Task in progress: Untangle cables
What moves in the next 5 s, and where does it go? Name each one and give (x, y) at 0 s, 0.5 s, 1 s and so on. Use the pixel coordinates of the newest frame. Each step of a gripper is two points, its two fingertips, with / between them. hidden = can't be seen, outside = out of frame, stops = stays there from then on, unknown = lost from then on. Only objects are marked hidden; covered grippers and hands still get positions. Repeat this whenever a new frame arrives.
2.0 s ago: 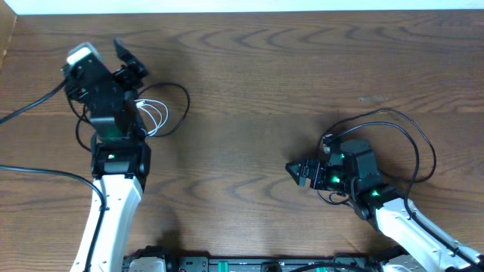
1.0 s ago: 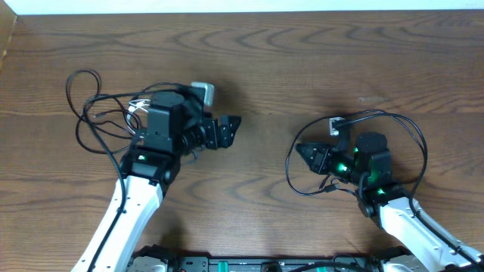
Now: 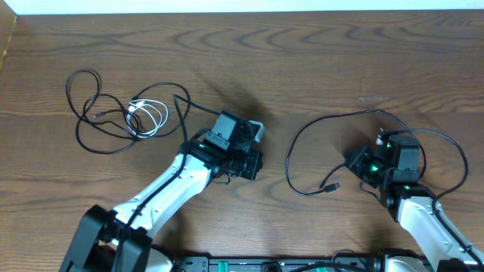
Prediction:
short black USB cable: (358, 151) (358, 151) (358, 151) (358, 151) (358, 151) (358, 152) (358, 152) (357, 152) (356, 153) (354, 154) (349, 155)
robot's right gripper: (348, 154)/(348, 154) (359, 172)/(359, 172) (358, 176)/(358, 176) (345, 178)/(345, 178) (340, 177)/(341, 178) (340, 181)/(340, 181) (352, 174)/(352, 174) (341, 165)/(341, 165) (317, 169)/(317, 169) (293, 179)/(293, 179) (279, 184)/(279, 184)

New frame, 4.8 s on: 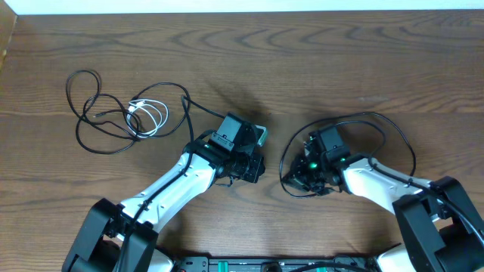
robot's right gripper: (284, 182)/(284, 182) (279, 185)/(279, 185) (317, 162)/(317, 162) (378, 160)/(378, 160) (383, 184)/(383, 185) (366, 181)/(366, 181) (333, 187)/(333, 187) (306, 189)/(306, 189) (292, 189)/(292, 189) stops

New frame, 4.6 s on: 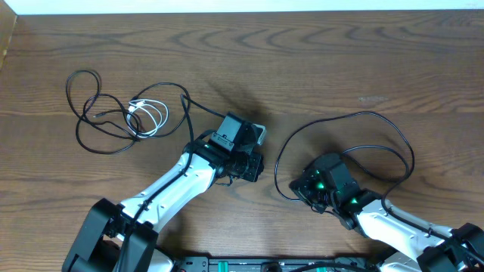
robot's left gripper: (259, 167)/(263, 169) (255, 165)/(260, 167) (258, 151)/(267, 153) (269, 139)/(278, 141) (295, 137)/(303, 141) (291, 157)/(299, 160) (289, 160)/(297, 163) (287, 163)/(296, 167) (292, 146)/(302, 151) (276, 134)/(297, 143) (282, 138)/(296, 146)
robot's right gripper: (292, 186)/(292, 186) (297, 188)/(297, 188) (323, 153)/(323, 153) (341, 187)/(341, 187) (362, 200)/(362, 200) (351, 176)/(351, 176) (321, 155)/(321, 155) (309, 160)/(309, 160) (342, 146)/(346, 148) (373, 153)/(395, 181) (372, 156)/(395, 184)

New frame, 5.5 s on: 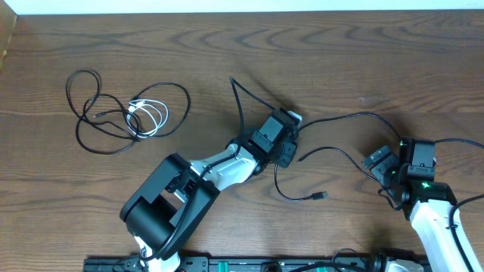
short black USB cable: (344, 153) (345, 163) (347, 173) (348, 181) (348, 181) (348, 181) (350, 183) (350, 183) (350, 183) (353, 185) (339, 174)
robot's left gripper: (282, 141)/(295, 148) (301, 151)/(302, 152) (302, 161)/(303, 162) (301, 162)/(302, 162) (301, 162)/(302, 163) (301, 162)/(302, 163) (305, 166)/(306, 167) (302, 156)/(314, 167) (309, 148)/(318, 163) (318, 156)/(324, 173) (322, 158)/(323, 159)

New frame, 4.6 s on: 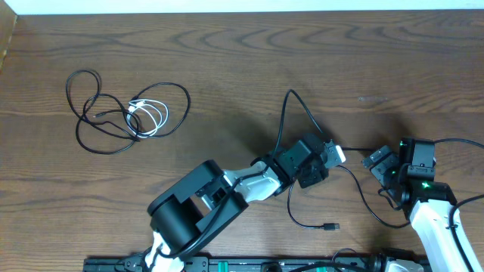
short black USB cable: (353, 186) (335, 171) (318, 156) (317, 156) (317, 156) (314, 158) (303, 151) (259, 85) (194, 85) (171, 88) (177, 93)
robot's left gripper: (320, 155)/(326, 170) (318, 156)/(319, 157) (278, 147)/(279, 148) (271, 143)/(284, 152) (263, 155)/(277, 165) (275, 157)/(277, 158) (260, 142)/(261, 143) (225, 78)/(226, 79) (152, 85)/(153, 84) (132, 97)/(133, 97) (119, 104)/(151, 89)

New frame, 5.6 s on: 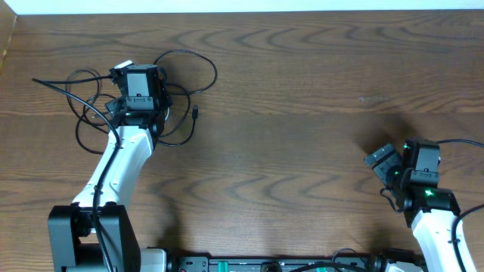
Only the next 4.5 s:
robot's right gripper: (375, 151)/(398, 180) (381, 144)/(403, 173) (385, 141)/(407, 169) (383, 149)/(405, 177) (384, 149)/(405, 177) (383, 165)/(405, 192) (381, 172)/(402, 197) (382, 171)/(402, 194) (382, 171)/(402, 194) (394, 148)/(413, 167)

